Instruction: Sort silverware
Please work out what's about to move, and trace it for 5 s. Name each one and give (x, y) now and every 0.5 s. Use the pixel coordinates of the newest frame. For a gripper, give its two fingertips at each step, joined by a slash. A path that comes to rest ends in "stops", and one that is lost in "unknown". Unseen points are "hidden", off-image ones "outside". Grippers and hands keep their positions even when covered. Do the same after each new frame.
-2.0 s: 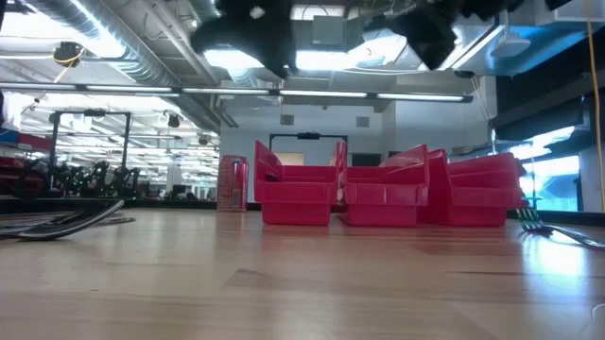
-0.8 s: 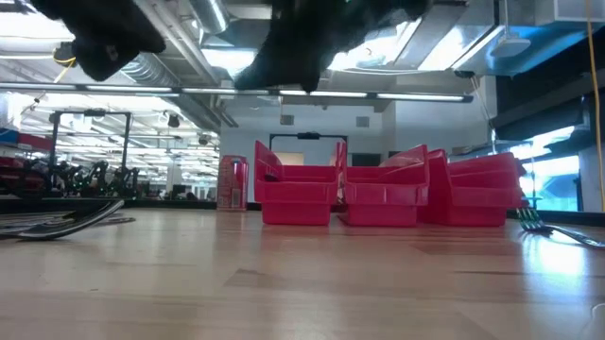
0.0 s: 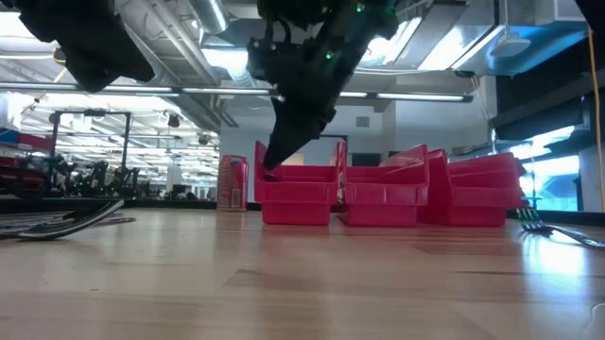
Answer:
robot's left gripper: (152, 75)/(152, 75) (148, 83)/(148, 83) (149, 85)/(149, 85) (108, 103)/(108, 103) (65, 155)/(65, 155) (108, 171)/(99, 166) (118, 206)/(104, 186) (130, 217)/(121, 201) (132, 215)/(118, 202) (149, 191)/(133, 183) (119, 181)/(118, 181)
robot's right gripper: (266, 163)/(266, 163) (269, 175)/(269, 175) (268, 176)/(268, 176) (252, 147)/(252, 147) (150, 86)/(162, 102) (142, 108)/(169, 131) (142, 126)/(170, 145) (143, 128)/(171, 146) (142, 129)/(169, 146) (131, 119)/(159, 138) (129, 105)/(150, 123)

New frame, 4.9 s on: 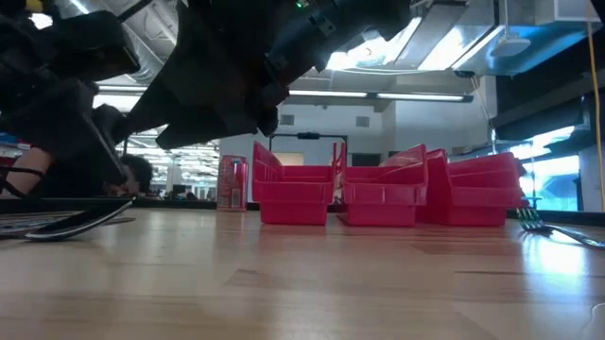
metal spoon: (39, 220) (39, 220) (39, 220) (42, 220) (68, 212) (99, 181) (113, 170) (114, 170) (110, 168) (106, 165) (100, 162)
slim metal utensil: (61, 224) (61, 224) (61, 224) (61, 224) (61, 224) (61, 224) (99, 222) (109, 222) stops
robot's left gripper: (123, 182)/(121, 181) (112, 188)/(112, 188) (113, 187)/(113, 187) (107, 216)/(107, 216) (138, 221)/(138, 221) (163, 225)/(163, 225) (162, 227)/(162, 227) (161, 227)/(161, 227) (162, 226)/(162, 226) (161, 227)/(161, 227) (156, 229)/(156, 229)
robot's right gripper: (128, 115)/(154, 135) (146, 122)/(160, 133) (147, 124)/(161, 134) (149, 125)/(162, 136) (117, 85)/(130, 96) (121, 91)/(129, 98) (178, 153)/(176, 146) (215, 145)/(219, 146) (187, 98)/(200, 114) (146, 34)/(163, 30) (108, 77)/(128, 57)

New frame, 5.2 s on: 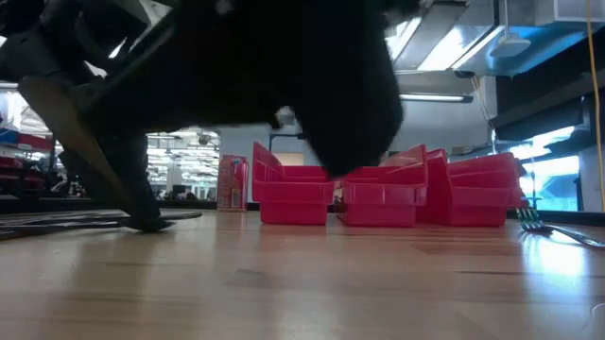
metal spoon: (96, 158) (91, 157) (88, 156) (79, 159) (76, 160) hidden (76, 159) (78, 159) (97, 156) (110, 157) hidden
slim metal utensil: (109, 222) (109, 222) (109, 222) (109, 222) (109, 222) (109, 222) hidden hidden hidden hidden (59, 227)
robot's left gripper: (155, 229)/(155, 229) (155, 229)/(155, 229) (156, 229)/(156, 229) (158, 228)/(158, 228) (159, 228)/(159, 228) (161, 227)/(161, 227) (161, 228)/(161, 228) (165, 227)/(165, 227) (166, 227)/(166, 227) (186, 213)/(187, 209) (212, 162)/(218, 150)
robot's right gripper: (82, 108)/(104, 78) (71, 135)/(95, 98) (63, 123)/(86, 88) (43, 143)/(69, 106) (36, 146)/(61, 109) outside (8, 164)/(43, 121) (32, 148)/(43, 133) (53, 141)/(53, 140) (107, 127)/(107, 127) (133, 104)/(133, 104)

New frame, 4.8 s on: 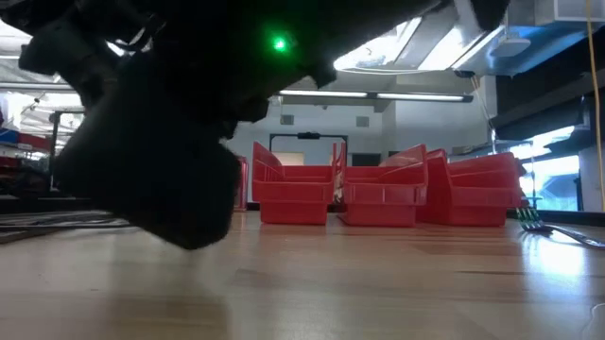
metal spoon: hidden hidden (310, 90) (363, 52) (410, 22) (386, 65) (374, 105) (371, 131) (367, 154) (364, 172) (365, 179)
robot's left gripper: (204, 184)/(209, 174) (214, 146)/(220, 132) (209, 151)/(215, 138) (209, 152)/(216, 139) (208, 154)/(215, 143) (209, 151)/(219, 142) (205, 153)/(218, 143) (205, 154)/(219, 146) (204, 156)/(217, 149) stops
robot's right gripper: (121, 122)/(121, 121) (163, 94)/(163, 94) (252, 13)/(252, 13) outside outside (388, 9)/(388, 9) (370, 66)/(370, 66) (369, 94)/(369, 94) (356, 127)/(356, 127) (354, 142)/(354, 142) (357, 146)/(355, 143)

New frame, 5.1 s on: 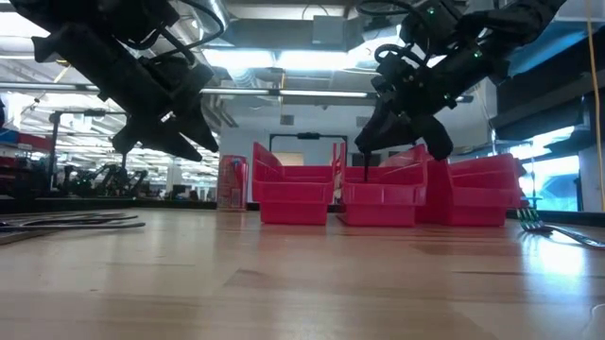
robot's left gripper: (202, 158)/(216, 150) (202, 158)/(216, 150) (202, 158)/(216, 150) (194, 169)/(202, 157) (43, 159)/(15, 122) outside outside outside outside outside outside
robot's right gripper: (358, 148)/(356, 143) (368, 155)/(363, 151) (365, 130)/(360, 127) (365, 53)/(360, 61) (303, 28)/(301, 45) (285, 20)/(285, 40) (281, 15)/(281, 34) (284, 22)/(284, 40) (291, 34)/(288, 48) (281, 16)/(279, 28) outside/(284, 10)

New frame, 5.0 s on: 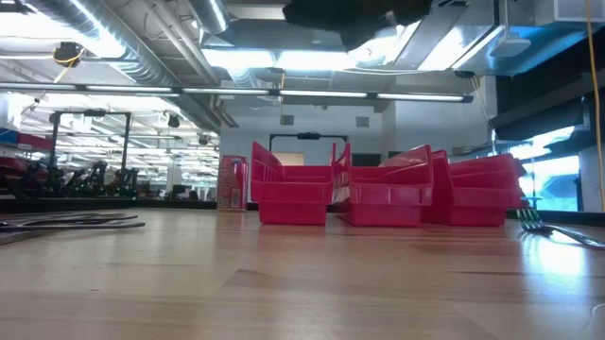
metal spoon: hidden hidden hidden hidden (14, 212) (5, 217) (17, 142) (9, 127) (2, 118) (21, 117) (26, 123)
slim metal utensil: (59, 227) (67, 227) (72, 228) (72, 228) (79, 226) (68, 226) (61, 226) stops
robot's right gripper: outside/(284, 10) (291, 2)/(285, 15) (291, 2)/(285, 15) (291, 2)/(285, 15) (289, 2)/(285, 18) (361, 27)/(349, 50) outside/(407, 18) (369, 2)/(377, 73) outside/(336, 115) outside/(275, 117) outside/(266, 181)

